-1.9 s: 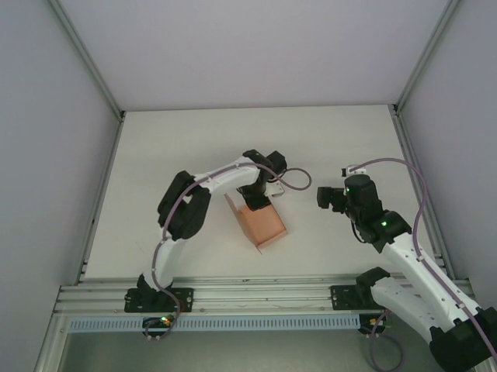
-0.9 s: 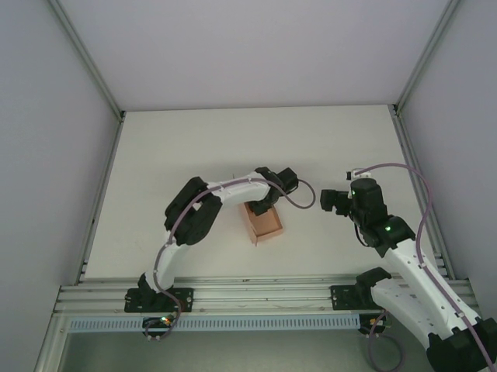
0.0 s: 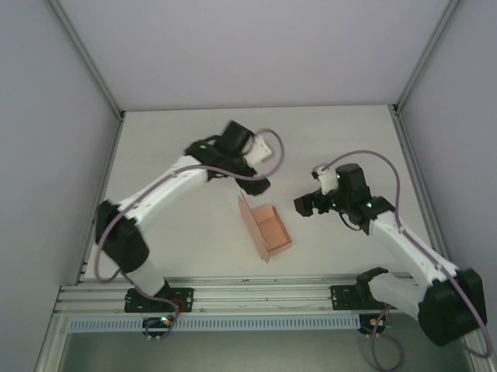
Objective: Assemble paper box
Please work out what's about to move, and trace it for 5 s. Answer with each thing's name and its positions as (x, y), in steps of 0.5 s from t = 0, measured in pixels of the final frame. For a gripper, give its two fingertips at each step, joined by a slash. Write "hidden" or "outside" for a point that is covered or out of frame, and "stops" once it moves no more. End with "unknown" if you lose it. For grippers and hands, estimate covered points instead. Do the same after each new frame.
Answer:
salmon-pink paper box: (266, 229) (266, 229) (265, 226) (257, 214) (251, 180) (251, 161) (252, 161) (254, 160) (259, 165) (267, 186) (270, 194)
robot's left gripper: (250, 162)/(267, 184) (185, 183)/(210, 183) (183, 188)/(207, 186) (183, 188)/(207, 186) (195, 181)/(215, 177) (231, 157)/(239, 161) (236, 147)/(244, 149) (233, 152)/(247, 154) (218, 163)/(239, 165) (186, 184)/(211, 180) (188, 184)/(213, 181)
robot's right gripper: (296, 200)/(318, 188) (260, 202)/(260, 183) (259, 214)/(258, 204) (261, 206)/(261, 205) (256, 162)/(257, 161) (252, 166)/(253, 165) (250, 156)/(251, 156) (258, 160)/(259, 160) (281, 161)/(282, 161) (293, 198)/(293, 198) (286, 208)/(294, 207)

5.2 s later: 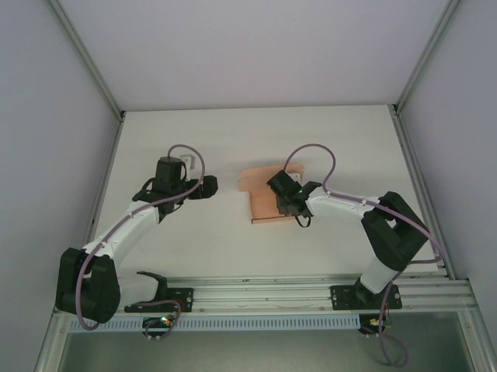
salmon-pink paper box: (270, 195) (272, 194) (268, 182) (263, 169) (259, 165) (255, 163) (255, 161) (264, 173) (263, 186) (265, 187) (268, 189)
robot's left gripper: (189, 183)/(214, 181) (191, 183)/(215, 182) (191, 183)/(215, 182) (206, 172)/(227, 173) (241, 156)/(256, 168) (230, 148)/(249, 158) (225, 164)/(247, 173) (195, 188)/(221, 193) (193, 189)/(219, 194) (192, 189)/(218, 193) (201, 182)/(226, 187)
robot's right gripper: (283, 204)/(294, 203) (287, 198)/(296, 197) (290, 202)/(290, 202) (274, 166)/(274, 166) (258, 169)/(258, 168) (253, 160)/(254, 160) (262, 166)/(263, 166) (294, 179)/(295, 179) (282, 198)/(283, 198) (279, 202)/(290, 199) (278, 192)/(296, 189)

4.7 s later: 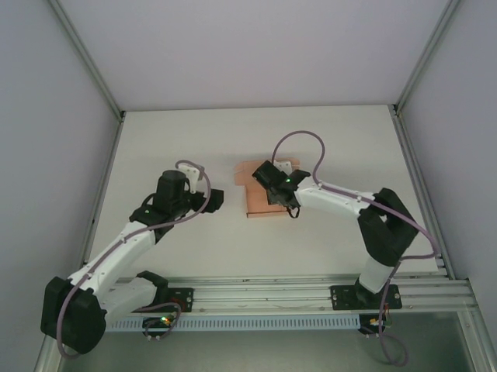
salmon-pink paper box: (267, 188) (268, 189) (269, 182) (256, 180) (243, 182) (237, 173) (229, 170) (231, 173) (244, 181) (253, 188) (247, 192)
robot's left gripper: (195, 186)/(221, 191) (203, 182)/(228, 187) (203, 182)/(227, 187) (195, 181)/(219, 183) (225, 152)/(240, 161) (227, 141)/(238, 150) (219, 146)/(236, 152) (222, 150)/(239, 157) (219, 155)/(240, 162) (189, 171)/(213, 171) (191, 169)/(213, 166)
robot's right gripper: (274, 194)/(292, 191) (280, 198)/(296, 196) (285, 197)/(285, 197) (271, 178)/(271, 177) (245, 176)/(246, 175) (241, 162)/(242, 162) (242, 164)/(244, 162) (244, 168)/(245, 167) (266, 167)/(267, 167) (276, 198)/(277, 197) (262, 198)/(273, 189)

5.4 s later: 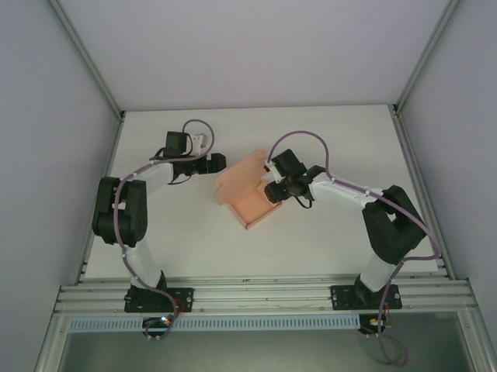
salmon-pink paper box: (248, 191) (249, 191) (256, 186) (256, 184) (258, 183) (259, 181) (258, 177) (253, 166) (253, 172) (253, 181) (254, 191)
robot's left gripper: (209, 163)/(226, 161) (237, 167)/(244, 167) (253, 172)/(255, 172) (257, 169)/(258, 169) (244, 165)/(256, 165) (237, 165)/(248, 166) (253, 166)/(257, 174) (249, 163)/(252, 165) (248, 165)/(256, 169) (241, 171)/(255, 175) (197, 177)/(219, 175)
robot's right gripper: (269, 192)/(281, 185) (269, 195)/(273, 193) (269, 195)/(270, 195) (271, 193)/(271, 192) (274, 183)/(275, 183) (268, 174)/(269, 174) (261, 170)/(261, 170) (252, 162)/(254, 160) (256, 163)/(257, 163) (271, 162)/(272, 161) (274, 193)/(275, 193)

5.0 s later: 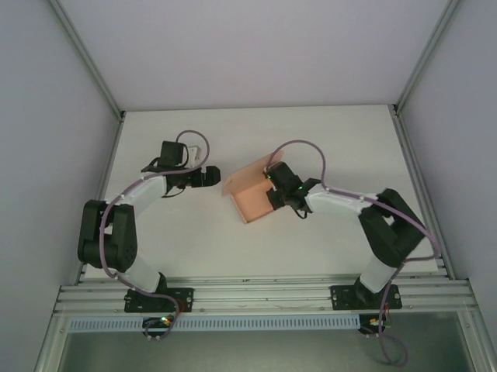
salmon-pink paper box: (254, 191) (245, 195) (242, 195) (243, 196) (243, 198) (244, 198) (244, 198) (245, 197) (249, 175) (252, 168) (252, 171)
robot's left gripper: (197, 177)/(219, 175) (215, 175)/(232, 173) (228, 174)/(240, 174) (238, 159)/(254, 164) (181, 147)/(206, 150) (198, 170)/(217, 180) (215, 175)/(224, 185) (216, 185)/(216, 185) (224, 158)/(224, 158) (230, 153)/(231, 153) (235, 161)/(236, 161)
robot's right gripper: (274, 193)/(275, 192) (262, 201)/(269, 195) (265, 201)/(274, 195) (270, 186)/(286, 170) (261, 175)/(263, 153) (261, 174)/(261, 173) (264, 175)/(264, 175) (265, 174)/(265, 174) (266, 150)/(266, 150) (265, 154)/(265, 154) (269, 160)/(269, 160)

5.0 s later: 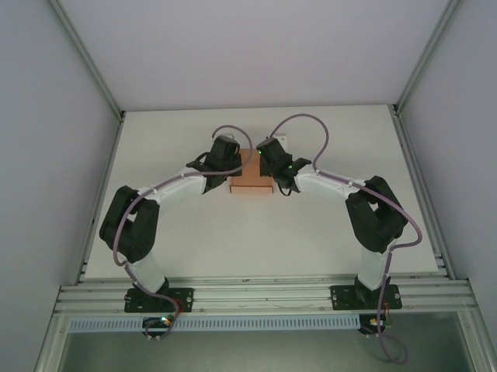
salmon-pink paper box: (252, 171) (251, 177) (248, 184) (244, 188) (244, 192) (245, 193) (245, 193) (242, 193) (240, 191) (263, 183) (277, 179)
robot's left gripper: (235, 161)/(236, 161) (234, 172)/(238, 172) (223, 175)/(250, 178) (206, 161)/(232, 156) (222, 188)/(236, 183) (225, 191)/(234, 188) (225, 188)/(229, 186) (224, 188)/(227, 186) (223, 187)/(226, 184) (221, 163)/(242, 172) (244, 179)/(255, 207)
robot's right gripper: (269, 160)/(269, 160) (268, 170)/(269, 170) (266, 175)/(266, 175) (265, 180)/(265, 180) (262, 195)/(265, 194) (262, 215)/(281, 203) (263, 189)/(285, 185) (247, 185)/(264, 190) (246, 184)/(253, 188) (262, 175)/(266, 179) (285, 179)/(289, 189)

